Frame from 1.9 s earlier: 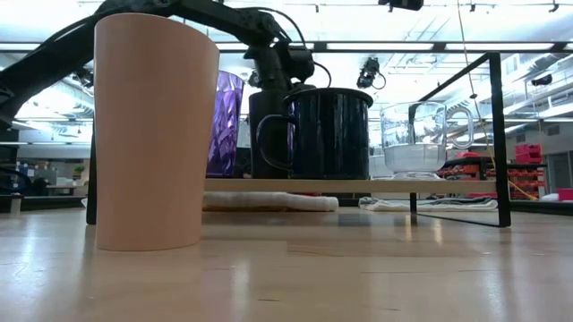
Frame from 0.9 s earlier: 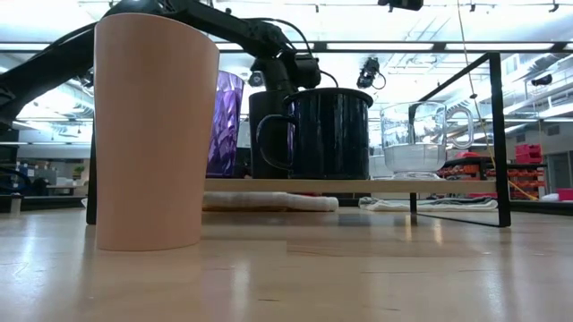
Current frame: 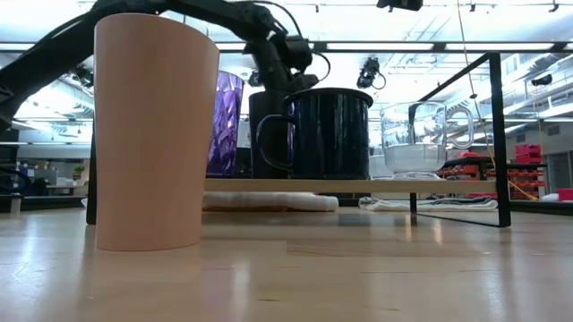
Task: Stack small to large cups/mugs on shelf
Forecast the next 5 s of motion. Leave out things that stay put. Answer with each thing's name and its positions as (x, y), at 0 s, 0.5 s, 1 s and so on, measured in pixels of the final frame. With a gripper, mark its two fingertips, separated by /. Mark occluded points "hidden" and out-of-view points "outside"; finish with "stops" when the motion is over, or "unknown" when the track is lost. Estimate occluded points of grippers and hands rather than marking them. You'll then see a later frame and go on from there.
red faceted translucent cup: hidden (289, 24) (261, 5) (265, 23) (273, 36) (278, 38) (230, 55) (229, 73) (236, 87) (239, 102) (246, 106)
robot's left gripper: (296, 137)/(297, 136) (289, 63)/(289, 63) outside (255, 22)/(256, 22) (255, 31)/(256, 30) (252, 28)/(253, 27) (193, 40)/(194, 40) (200, 61)/(201, 61) (205, 80)/(206, 79) (212, 88)/(213, 88) (218, 92)/(219, 92)
robot's right gripper: outside/(380, 7) outside/(380, 8) (377, 1)/(379, 14) (378, 3)/(379, 14) (378, 2)/(378, 14) (382, 4)/(381, 15) stops

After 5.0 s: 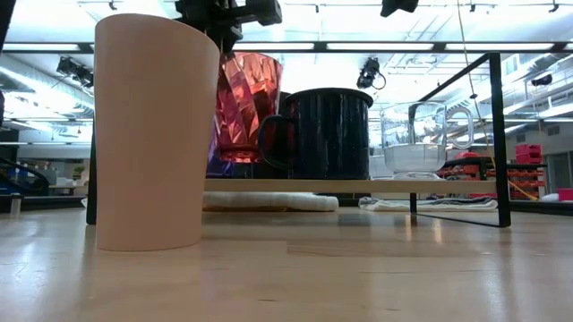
red faceted translucent cup: (246, 106) (250, 115) (252, 121) (253, 125) stops
robot's left gripper: (218, 92)/(219, 92) (222, 99)/(224, 98) (223, 103)/(230, 102) (220, 103)/(235, 101) (227, 96)/(250, 92) (222, 62)/(244, 55) outside outside (75, 32)/(133, 19) (119, 68)/(166, 56) (121, 85)/(154, 79)

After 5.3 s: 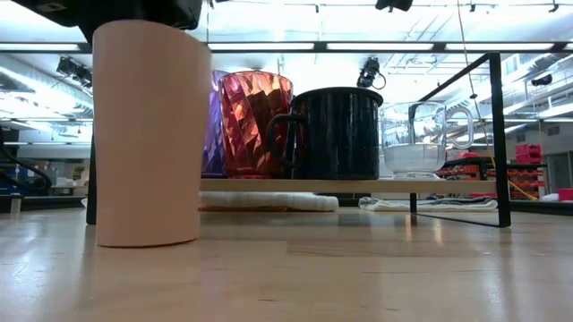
tall peach plastic cup: (149, 133) (158, 101) (166, 68) (181, 89) (177, 87) (154, 79) (150, 81) (168, 99) (176, 113) (181, 116) (183, 118)
robot's left gripper: (120, 89)/(135, 87) (139, 73)/(140, 73) (135, 30)/(135, 30) (156, 54)/(156, 54) (161, 58)/(162, 58) (136, 34)/(136, 34) (115, 45)/(116, 45) (145, 61)/(145, 61) (152, 82)/(153, 81) (159, 87)/(159, 87) (157, 90)/(164, 89)
robot's right gripper: outside/(379, 9) outside/(379, 9) outside/(378, 9) outside/(381, 2) outside outside outside stops

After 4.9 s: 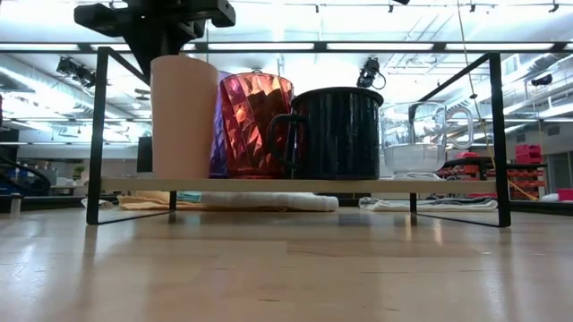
robot's left gripper: (157, 89)/(162, 89) (156, 86)/(168, 85) (182, 53)/(200, 46) outside outside outside outside outside outside outside outside

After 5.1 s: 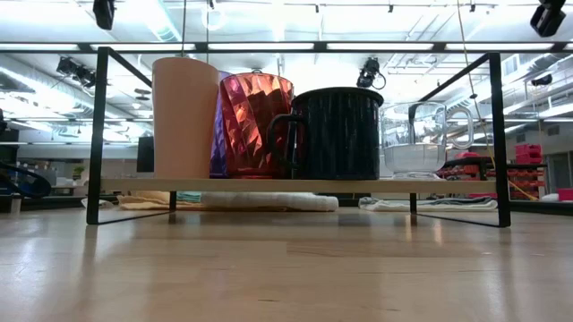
robot's left gripper: outside outside outside outside outside (135, 14)/(129, 7) (141, 52)/(135, 46) (139, 67)/(133, 62) stops

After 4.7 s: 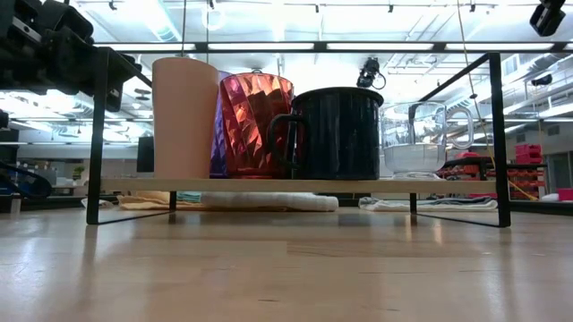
robot's right gripper: outside outside outside outside outside outside outside/(458, 8) (459, 31)/(450, 42) (462, 51)/(451, 61) (461, 58)/(450, 67) (460, 59)/(450, 67)

